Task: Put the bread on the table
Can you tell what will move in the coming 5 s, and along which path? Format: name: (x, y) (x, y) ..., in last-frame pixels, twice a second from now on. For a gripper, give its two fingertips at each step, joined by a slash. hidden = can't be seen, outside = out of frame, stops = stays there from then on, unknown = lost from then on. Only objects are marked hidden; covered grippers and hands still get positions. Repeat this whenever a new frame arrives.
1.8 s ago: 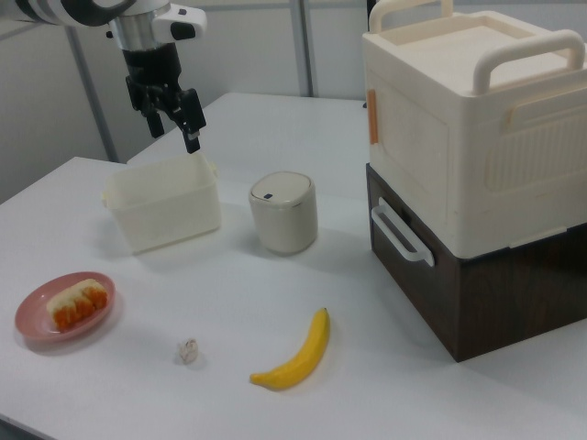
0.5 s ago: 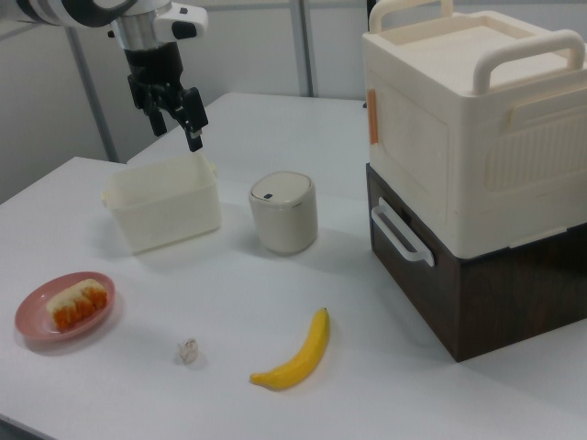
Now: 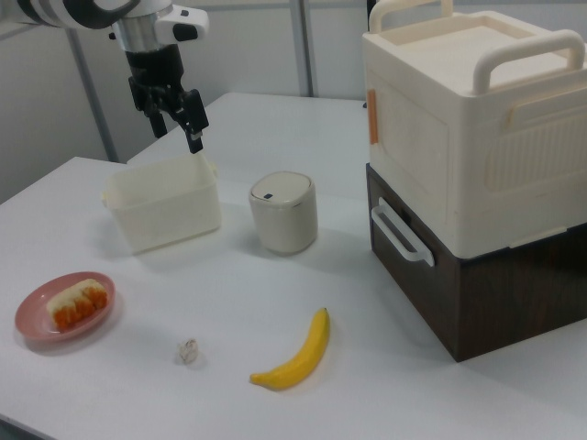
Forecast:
bread: (77, 304) (77, 304) (77, 304) (77, 304) (77, 304) (77, 304) (77, 304) (79, 303) (82, 299) (90, 294) (130, 280)
gripper: (161, 136)/(197, 151) (160, 137)/(199, 151) (158, 139)/(199, 151) (128, 166)/(169, 176) (98, 193)/(139, 200) (69, 221)/(111, 225) (58, 262)/(97, 262) (57, 283)/(89, 284) (66, 287)/(86, 292) (79, 288)/(89, 298) (118, 274)/(129, 285)

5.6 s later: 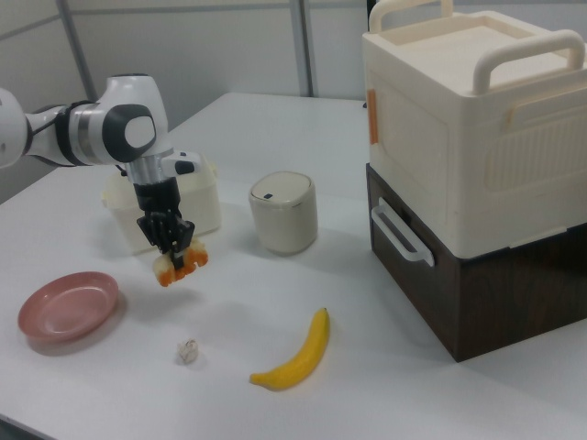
bread: (181, 262) (195, 281) (210, 299) (224, 317) stops
gripper: (168, 258)/(180, 268) (173, 223)/(193, 233) (178, 189)/(206, 198) (183, 156)/(220, 164) (194, 139)/(231, 151) (197, 136)/(235, 149) (199, 137)/(238, 150) (199, 137)/(238, 150) (177, 141)/(220, 153) (154, 144)/(200, 155) (158, 140)/(203, 151)

